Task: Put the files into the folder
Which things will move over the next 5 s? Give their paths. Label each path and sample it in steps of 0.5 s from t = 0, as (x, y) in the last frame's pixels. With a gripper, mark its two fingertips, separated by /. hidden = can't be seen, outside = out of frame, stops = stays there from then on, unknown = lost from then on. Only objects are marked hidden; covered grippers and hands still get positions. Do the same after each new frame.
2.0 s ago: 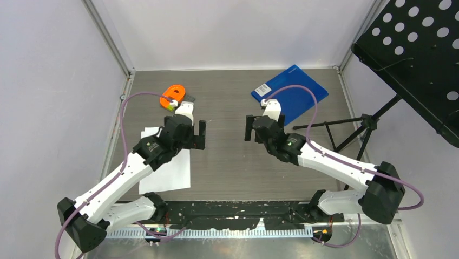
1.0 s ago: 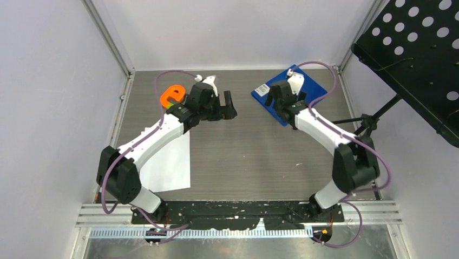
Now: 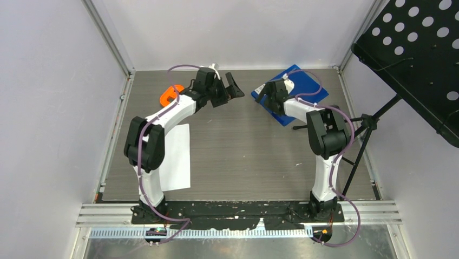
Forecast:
blue folder: (290, 95) (290, 95) (290, 95) (290, 95) (290, 95) (290, 95) (291, 94) (294, 94) (266, 103) (239, 130) (240, 134)
robot's left gripper: (228, 101)/(244, 94) (239, 91)/(251, 82) (257, 96)/(266, 87) (255, 94)/(262, 85) (254, 98)/(262, 90) (256, 95)/(262, 87) (259, 97)/(265, 89) (265, 96)/(266, 94) (238, 106)/(238, 106) (210, 144)/(210, 144) (212, 145)/(212, 145)
robot's right gripper: (257, 101)/(272, 111) (259, 101)/(275, 109) (279, 81)/(297, 93) (281, 84)/(299, 95) (281, 84)/(299, 95) (282, 85)/(299, 95) (281, 85)/(299, 95) (281, 85)/(299, 95) (278, 88)/(296, 97) (261, 131)/(278, 138) (253, 137)/(266, 146)

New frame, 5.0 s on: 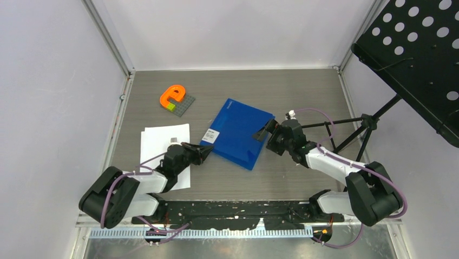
blue folder: (240, 134) (239, 134) (244, 133) (255, 134) (245, 138) (237, 140) (220, 136) (216, 134) (214, 136) (226, 137) (228, 139)
robot's left gripper: (212, 145)/(212, 145) (214, 145)/(214, 144) (212, 166)/(217, 155) (184, 159)/(200, 152) (177, 145)/(196, 138) (162, 140)/(181, 131) (141, 117)/(161, 105) (158, 132)/(176, 123) (188, 140)/(195, 137) (187, 140)/(193, 138) (199, 141)/(206, 140)
robot's right gripper: (253, 136)/(266, 145) (250, 132)/(260, 142) (255, 131)/(255, 131) (258, 116)/(258, 117) (232, 128)/(244, 126) (200, 127)/(217, 124) (166, 141)/(183, 136) (189, 156)/(206, 152) (194, 131)/(209, 130) (240, 135)/(258, 136) (238, 157)/(249, 156)

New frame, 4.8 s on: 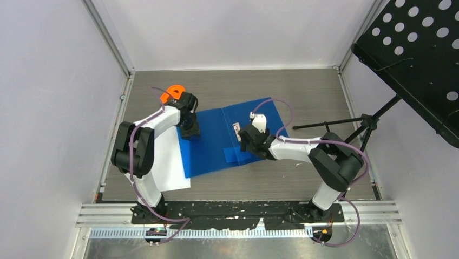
blue folder: (232, 138) (222, 140) (224, 137) (233, 143) (235, 149) (233, 152) (233, 152) (235, 153) (237, 153) (240, 153) (242, 151)
robot's left gripper: (191, 139)/(198, 137) (211, 138)/(219, 136) (223, 143)/(233, 142) (233, 148)/(236, 147) (234, 159)/(245, 157) (214, 135)/(228, 134) (212, 141)/(224, 142) (214, 147)/(224, 145) (229, 144)/(238, 141) (234, 146)/(240, 143) (236, 145)/(240, 143)
robot's right gripper: (245, 145)/(259, 146) (238, 156)/(246, 156) (244, 142)/(252, 142) (258, 146)/(264, 146) (258, 151)/(264, 151) (254, 146)/(261, 146) (235, 152)/(250, 150) (239, 157)/(246, 155) (241, 157)/(246, 154) (240, 157)/(252, 154) (243, 148)/(252, 147)

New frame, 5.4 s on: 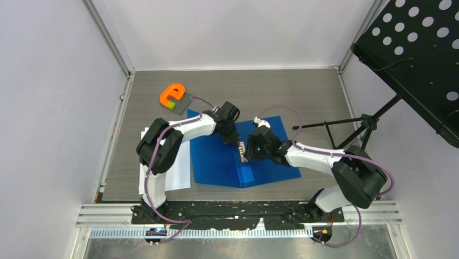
blue folder: (242, 150) (242, 150) (239, 151) (234, 152) (233, 150) (233, 151) (232, 152) stops
robot's left gripper: (237, 144)/(239, 144) (239, 144)/(239, 144) (234, 146)/(235, 145) (233, 145)/(233, 145) (232, 144)/(232, 144) (233, 145)/(233, 145) (232, 143)/(234, 143) (223, 128)/(230, 127) (188, 122)/(196, 120) (174, 124)/(182, 122) (167, 134)/(181, 129)
robot's right gripper: (244, 155)/(249, 155) (242, 161)/(246, 161) (243, 159)/(244, 159) (243, 158)/(245, 158) (243, 156)/(244, 156) (257, 156)/(257, 156) (244, 149)/(249, 148) (235, 157)/(239, 156) (225, 156)/(229, 156) (228, 137)/(232, 137) (232, 138)/(237, 138)

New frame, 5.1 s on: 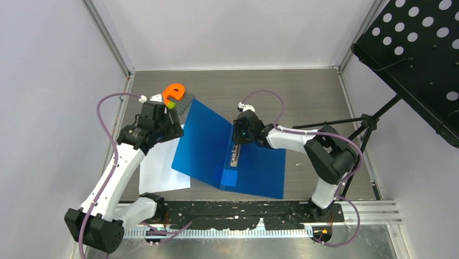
blue folder: (229, 152) (229, 152) (229, 150) (230, 134) (232, 125) stops
robot's left gripper: (167, 135)/(182, 131) (168, 137)/(185, 132) (172, 142)/(187, 136) (171, 142)/(187, 136) (147, 146)/(161, 130) (138, 167)/(147, 148) (138, 175)/(146, 157) (130, 172)/(140, 153) (136, 174)/(145, 155) (138, 171)/(146, 151) (143, 168)/(150, 149)
robot's right gripper: (233, 139)/(239, 138) (234, 142)/(248, 139) (235, 151)/(244, 149) (237, 130)/(244, 129) (235, 117)/(250, 114) (204, 145)/(219, 140) (184, 179)/(199, 172) (178, 178)/(194, 172) (177, 179)/(193, 171) (173, 173)/(189, 167) (166, 169)/(182, 164)

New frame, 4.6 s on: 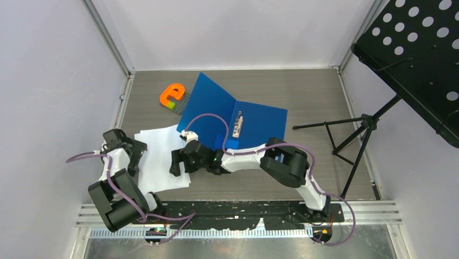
blue folder: (232, 125) (231, 125) (231, 125) (231, 126) (232, 125) (232, 125) (232, 125) (232, 125) (232, 126) (230, 131) (228, 136)
stack of white paper sheets: (162, 160) (162, 154) (162, 149) (162, 149) (156, 149) (175, 121) (215, 99) (259, 105) (266, 114) (255, 122) (244, 130)
robot's left gripper: (139, 171)/(146, 152) (144, 166)/(151, 148) (148, 165)/(154, 150) (150, 163)/(156, 149) (134, 161)/(143, 142) (117, 133)/(128, 113) (156, 105)/(175, 94) (178, 110)/(197, 107) (191, 135)/(193, 134) (192, 156)/(192, 156) (189, 163)/(190, 162)
robot's right gripper: (171, 172)/(187, 166) (165, 169)/(182, 163) (164, 162)/(181, 158) (168, 162)/(177, 159) (166, 163)/(169, 160) (167, 139)/(171, 136) (232, 111)/(237, 111) (266, 121)/(270, 122) (267, 125)/(271, 126) (260, 131)/(264, 132) (249, 139)/(253, 140)

